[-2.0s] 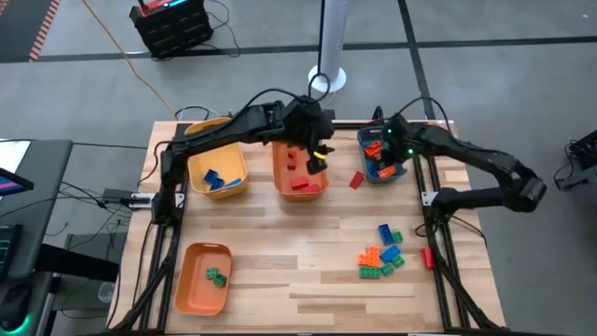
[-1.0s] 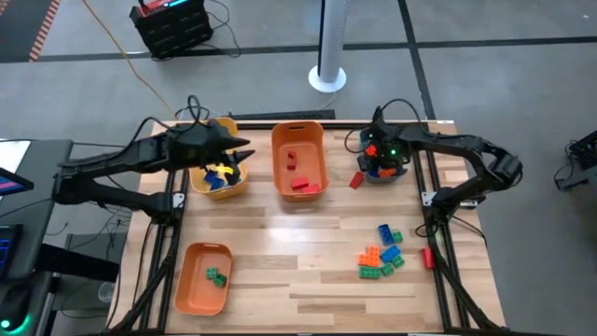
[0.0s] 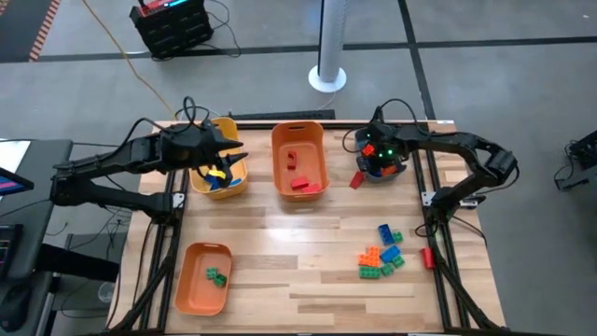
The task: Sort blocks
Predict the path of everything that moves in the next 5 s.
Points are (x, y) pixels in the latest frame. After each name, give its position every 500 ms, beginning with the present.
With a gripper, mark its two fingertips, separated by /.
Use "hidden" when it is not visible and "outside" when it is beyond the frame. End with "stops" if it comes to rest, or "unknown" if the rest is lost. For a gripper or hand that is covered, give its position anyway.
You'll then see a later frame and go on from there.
blue block: (375, 172) (379, 170) (358, 163) (338, 156) (320, 150) (316, 149) (290, 153) (241, 170) (213, 188) (206, 189) (207, 189)
robot's left gripper: (244, 144)/(247, 152) (245, 145)/(249, 153) (288, 170)/(289, 176) (315, 165)/(316, 173) (319, 153)/(320, 165) (318, 154)/(319, 158) (305, 155)/(306, 159) (221, 170)/(225, 174) (196, 188)/(200, 195) (193, 165)/(197, 175) (232, 142)/(237, 151)
robot's right gripper: (372, 169)/(376, 168) (376, 167)/(380, 166) (357, 140)/(359, 139) (332, 142)/(333, 139) (320, 151)/(321, 148) (317, 154)/(318, 150) (323, 158)/(326, 146) (342, 147)/(348, 137) (338, 153)/(343, 142) (344, 168)/(350, 159) (364, 219)/(375, 214)

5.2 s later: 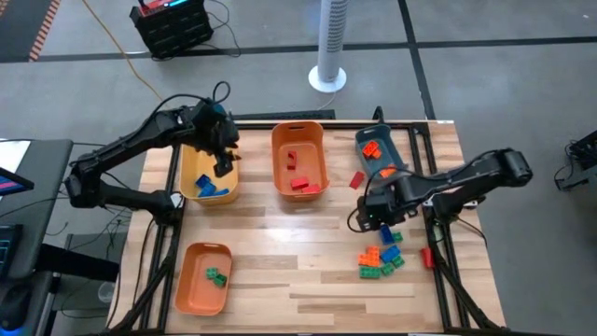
blue block: (385, 234) (382, 231) (378, 227) (374, 224) (332, 182) (296, 148) (287, 145) (257, 149) (228, 167) (216, 186) hidden
robot's left gripper: (238, 147)/(240, 157) (238, 150)/(240, 161) (238, 150)/(241, 159) (241, 152)/(243, 161) (276, 151)/(275, 161) (290, 156)/(292, 169) (297, 148)/(296, 161) (287, 153)/(288, 159) (219, 162)/(225, 168) (212, 177)/(220, 184) (224, 150)/(233, 160)
robot's right gripper: (373, 227)/(386, 223) (380, 231)/(393, 228) (379, 233)/(390, 229) (366, 222)/(371, 220) (317, 161)/(320, 156) (291, 144)/(294, 137) (282, 148)/(284, 141) (289, 152)/(292, 142) (314, 162)/(319, 151) (329, 170)/(334, 161) (368, 225)/(376, 215)

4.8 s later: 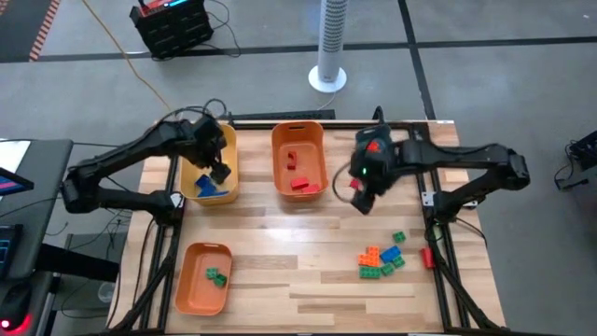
small green block: (398, 237) (398, 237) (398, 237) (401, 240) (403, 242) hidden hidden hidden (366, 220) (353, 202) (332, 171)
robot's left gripper: (216, 163)/(226, 173) (230, 140)/(238, 150) (232, 142)/(239, 154) (231, 144)/(237, 155) (230, 145)/(237, 156) (231, 146)/(237, 157) (231, 146)/(237, 157) (231, 146)/(237, 157) (235, 149)/(240, 160) (258, 148)/(257, 165) (266, 136)/(266, 155)
robot's right gripper: (353, 203)/(360, 193) (383, 240)/(393, 233) (392, 240)/(404, 234) (391, 242)/(402, 236) (396, 241)/(405, 236) (401, 246)/(410, 236) (402, 250)/(409, 240) (401, 245)/(407, 239) (378, 227)/(383, 222) (324, 179)/(328, 177) (323, 167)/(327, 166)

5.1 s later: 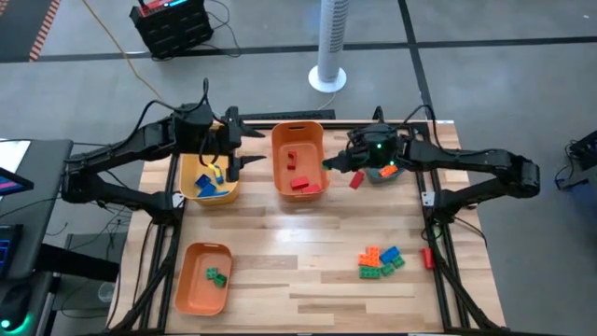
small green block: (327, 165) (310, 158) (293, 150) (292, 155) (293, 157) (252, 196) (220, 237) (211, 260) hidden hidden (212, 259)
robot's left gripper: (265, 136)/(266, 156) (281, 139)/(281, 159) (292, 135)/(294, 155) (296, 145)/(294, 166) (296, 153)/(295, 164) (281, 157)/(280, 167) (203, 237)/(206, 244) (205, 261)/(210, 266) (210, 258)/(219, 266) (219, 275)/(225, 278) (245, 239)/(241, 247)
robot's right gripper: (323, 164)/(327, 163) (307, 146)/(307, 146) (293, 145)/(293, 145) (293, 152)/(292, 150) (293, 153)/(292, 152) (305, 148)/(304, 146) (334, 139)/(339, 135) (349, 144)/(353, 138) (356, 177)/(359, 165) (361, 207)/(364, 194) (355, 250)/(362, 238)

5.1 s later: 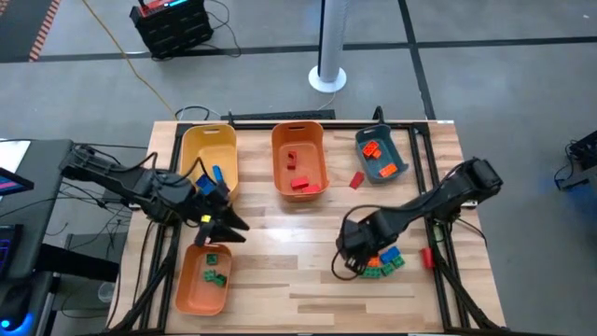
robot's left gripper: (249, 231)/(244, 241) (247, 227)/(243, 240) (244, 228)/(240, 241) (240, 226)/(236, 239) (240, 225)/(236, 239) (239, 225)/(235, 239) (239, 226)/(235, 239) (238, 226)/(235, 239) (238, 226)/(235, 239) (241, 220)/(238, 235) (241, 219)/(239, 233)
robot's right gripper: (357, 255)/(364, 242) (358, 264)/(364, 251) (360, 264)/(363, 249) (359, 264)/(361, 250) (364, 246)/(368, 234) (355, 227)/(362, 216) (355, 239)/(363, 228) (351, 242)/(359, 231) (349, 239)/(353, 233) (336, 234)/(340, 228) (351, 187)/(357, 183)

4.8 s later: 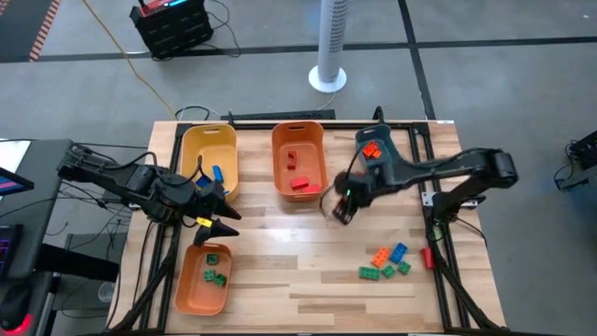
robot's left gripper: (241, 218)/(239, 233) (242, 213)/(242, 227) (243, 208)/(245, 220) (243, 210)/(245, 221) (242, 212)/(243, 224) (241, 218)/(240, 231) (240, 220)/(239, 233) (240, 220)/(239, 233) (240, 220)/(239, 233) (239, 223)/(237, 236) (234, 228)/(232, 241)
robot's right gripper: (339, 212)/(344, 206) (372, 167)/(380, 165) (379, 165)/(387, 160) (376, 168)/(386, 161) (375, 224)/(383, 215) (374, 259)/(386, 254) (375, 265)/(387, 258) (363, 245)/(372, 237) (362, 234)/(374, 230) (358, 236)/(373, 235) (352, 238)/(369, 236)

